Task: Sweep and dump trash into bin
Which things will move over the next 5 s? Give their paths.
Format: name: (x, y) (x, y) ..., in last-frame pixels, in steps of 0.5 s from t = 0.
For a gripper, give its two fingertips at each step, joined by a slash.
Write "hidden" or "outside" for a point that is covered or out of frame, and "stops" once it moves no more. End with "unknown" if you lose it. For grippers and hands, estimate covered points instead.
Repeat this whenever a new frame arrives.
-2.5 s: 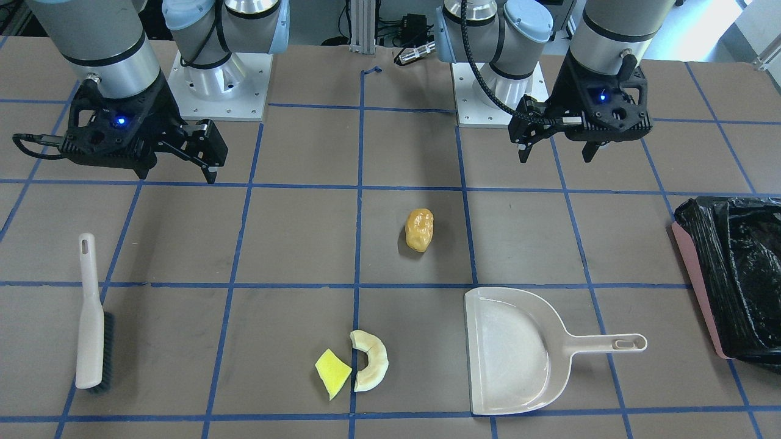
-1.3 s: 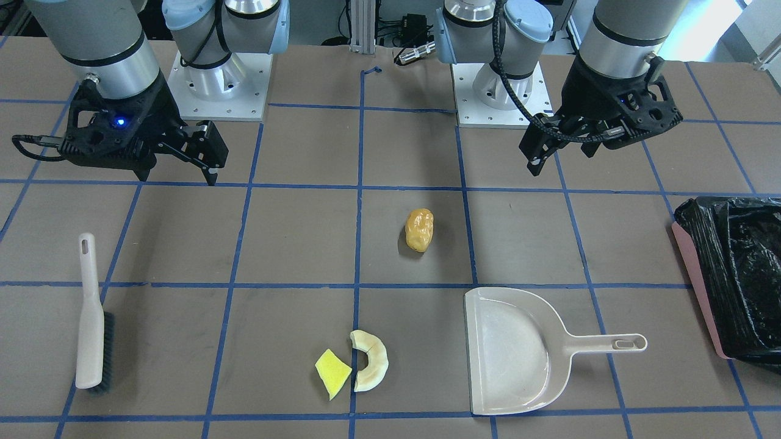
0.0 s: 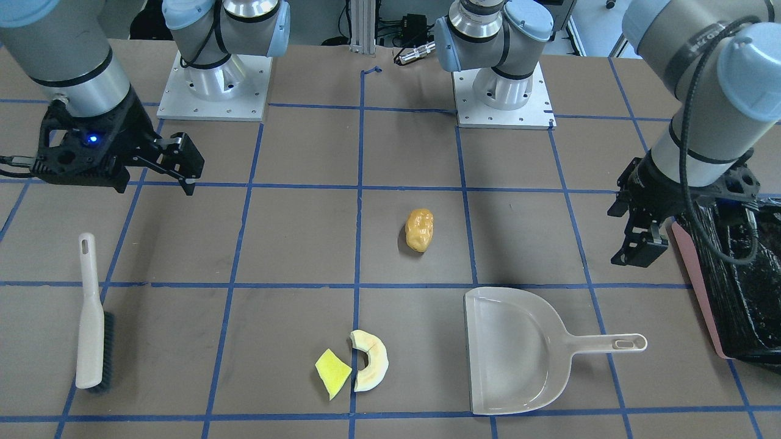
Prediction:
beige dustpan: (530, 349) (530, 349) (530, 349) (530, 349) (530, 349) (530, 350) (533, 357) (535, 363) (532, 368) (505, 369) (475, 362)
robot's left gripper: (612, 218)/(616, 263) (638, 257)/(654, 312) (635, 302)/(650, 359) (614, 324)/(627, 377) (619, 318)/(629, 367) (615, 320)/(622, 362) (606, 337)/(609, 355) (612, 340)/(615, 358) (622, 349)/(629, 368) (596, 349)/(603, 369) (557, 344)/(560, 364)
robot's right gripper: (189, 191)/(126, 189) (138, 211)/(78, 211) (121, 228)/(65, 233) (106, 245)/(52, 258) (112, 249)/(61, 265) (115, 251)/(67, 264) (114, 253)/(68, 265) (115, 253)/(69, 263) (116, 253)/(77, 262) (109, 258)/(80, 264) (103, 261)/(88, 264)

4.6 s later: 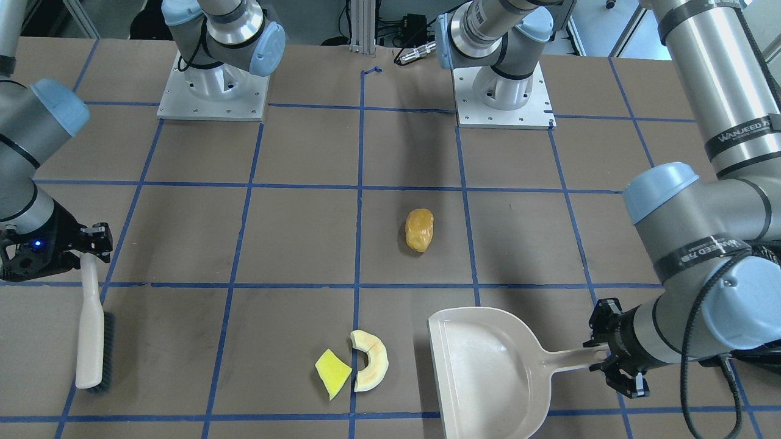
white hand brush: (93, 321) (97, 320) (126, 325) (159, 332) (208, 336) (265, 338) (304, 332) (320, 328) (321, 326) (310, 320) (277, 308)
beige dustpan: (499, 370) (468, 360) (453, 360) (441, 363) (433, 362) (426, 360) (421, 357) (412, 353) (400, 347) (400, 333) (424, 305)
yellow sponge wedge: (332, 372) (332, 372) (332, 372) (332, 372) (331, 372) (331, 372) (339, 369) (352, 366) (367, 361) (385, 349) (409, 322)
pale curved peel: (371, 361) (371, 361) (370, 360) (369, 360) (365, 359) (360, 357) (363, 356) (374, 354) (391, 349) (410, 337) (434, 309)
robot's left gripper: (588, 347)/(594, 367) (550, 342)/(553, 361) (534, 340)/(538, 359) (521, 341)/(525, 360) (511, 338)/(514, 357) (505, 338)/(508, 357) (500, 337)/(502, 356) (492, 336)/(495, 355) (477, 339)/(477, 357) (477, 340)/(476, 359) (504, 315)/(503, 334)
robot's right gripper: (108, 258)/(80, 264) (103, 260)/(89, 263) (97, 263)/(82, 265) (151, 266)/(136, 267) (232, 263)/(218, 263) (281, 270)/(268, 269) (318, 271)/(305, 270) (355, 259)/(342, 258) (366, 260)/(353, 260) (320, 247)/(306, 247) (278, 234)/(262, 233)

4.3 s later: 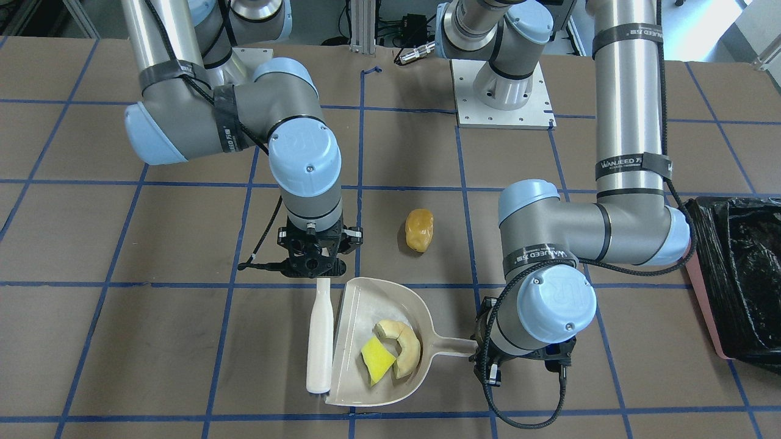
white hand brush: (321, 324) (288, 312) (256, 300) (272, 275) (303, 246) (328, 227) (346, 218) (364, 209) (380, 205) (395, 209) (410, 212)
beige dustpan: (392, 343) (416, 314) (440, 286) (466, 263) (493, 243) (501, 233) (492, 234) (483, 235) (471, 236) (456, 236) (440, 236)
golden brown potato: (419, 229) hidden hidden hidden (419, 229) (419, 229) (419, 229) (419, 229) (422, 227) (430, 221) (438, 215)
yellow sponge wedge: (377, 359) (401, 331) (425, 303) (453, 280) (482, 259) (491, 249) (482, 249) (473, 250) (463, 250) (450, 249) (437, 248)
pale curved peel: (402, 346) (426, 319) (451, 291) (477, 269) (504, 250) (512, 240) (503, 240) (493, 239) (482, 241) (469, 245) (455, 249)
robot's left gripper: (474, 341)/(474, 359) (493, 328)/(493, 346) (528, 291)/(527, 310) (562, 256)/(561, 273) (584, 238)/(583, 254) (585, 230)/(586, 246) (562, 223)/(564, 239) (555, 221)/(556, 236) (546, 224)/(548, 238) (530, 227)/(532, 241) (513, 232)/(512, 247)
robot's right gripper: (332, 256)/(319, 256) (290, 236)/(275, 236) (264, 229)/(248, 228) (274, 199)/(259, 199) (310, 181)/(296, 180) (341, 167)/(328, 165) (356, 165)/(345, 164) (377, 159)/(365, 157) (395, 156)/(384, 154) (429, 162)/(418, 161) (430, 166)/(418, 165)

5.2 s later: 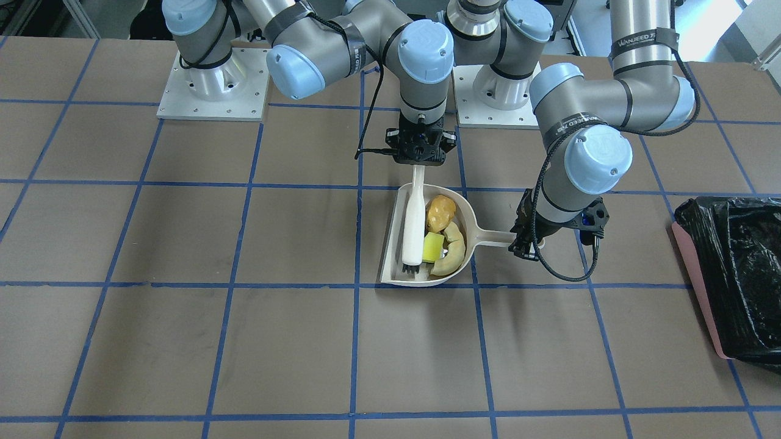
white hand brush: (415, 213) (386, 221) (357, 229) (328, 237) (237, 270) (141, 305) (93, 318) (84, 319) (89, 317) (93, 315) (96, 315)
beige dustpan: (434, 237) (450, 237) (466, 237) (482, 237) (557, 255) (637, 274) (708, 279) (745, 266) (758, 246) (772, 225) (779, 215)
golden brown potato: (441, 213) (453, 211) (466, 209) (479, 207) (546, 221) (617, 236) (687, 238) hidden hidden hidden hidden
yellow sponge wedge: (432, 248) (444, 246) (456, 245) (468, 244) (543, 262) (623, 281) (698, 284) hidden hidden hidden hidden
pale curved peel: (450, 250) (465, 251) (479, 252) (493, 254) (568, 269) (647, 286) (723, 288) hidden hidden hidden hidden
robot's left gripper: (513, 235)/(512, 249) (513, 237)/(511, 251) (517, 239)/(515, 254) (563, 242)/(563, 258) (636, 254)/(639, 271) (719, 261)/(726, 279) outside outside outside outside outside
robot's right gripper: (424, 161)/(413, 160) (405, 140)/(393, 139) (384, 140)/(372, 139) (342, 171)/(329, 171) (262, 215)/(247, 215) (158, 237)/(142, 238) (105, 256)/(90, 255) (110, 258)/(96, 257) stops

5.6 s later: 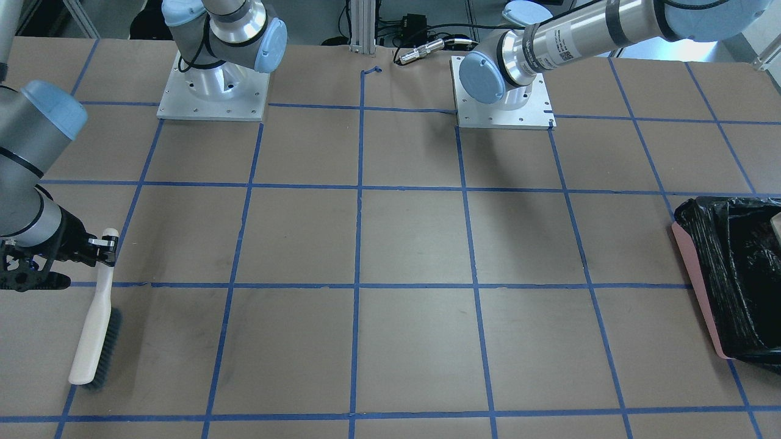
beige dustpan: hidden hidden hidden hidden hidden (750, 311) (669, 345) (601, 368) (571, 359) (542, 350) (534, 346)
pale curved peel: hidden hidden (767, 313) (767, 326) hidden hidden hidden hidden hidden (768, 330) (768, 330)
robot's left gripper: outside outside outside outside outside outside (767, 338)/(776, 358) (684, 357)/(691, 376) (632, 350)/(637, 368) (617, 336)/(621, 354) (603, 320)/(607, 337)
robot's right gripper: (112, 261)/(97, 261) (117, 263)/(89, 263) (103, 264)/(62, 264) (119, 238)/(64, 238) (143, 201)/(80, 202) (171, 175)/(108, 174) (210, 171)/(149, 169) (217, 170)/(156, 168) stops

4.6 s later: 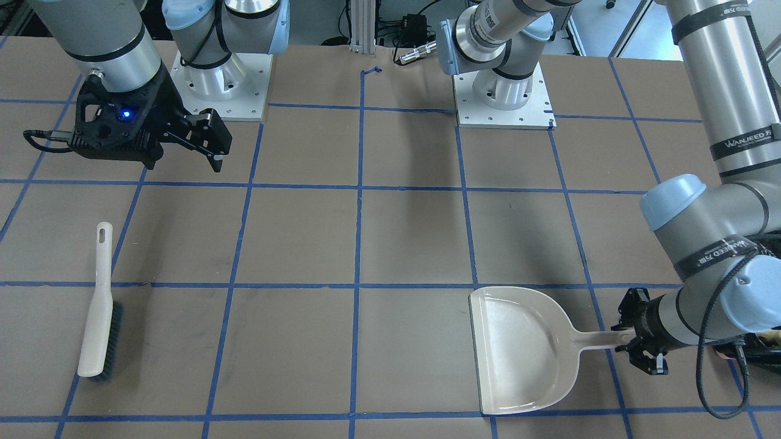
robot's left gripper: (614, 332)/(618, 349) (602, 320)/(605, 337) (609, 322)/(613, 340) (608, 313)/(616, 343) (611, 311)/(620, 345) (623, 301)/(636, 353) (623, 284)/(611, 330) (618, 272)/(575, 300) (600, 252)/(541, 262) (557, 208)/(496, 207) (559, 180)/(498, 175)

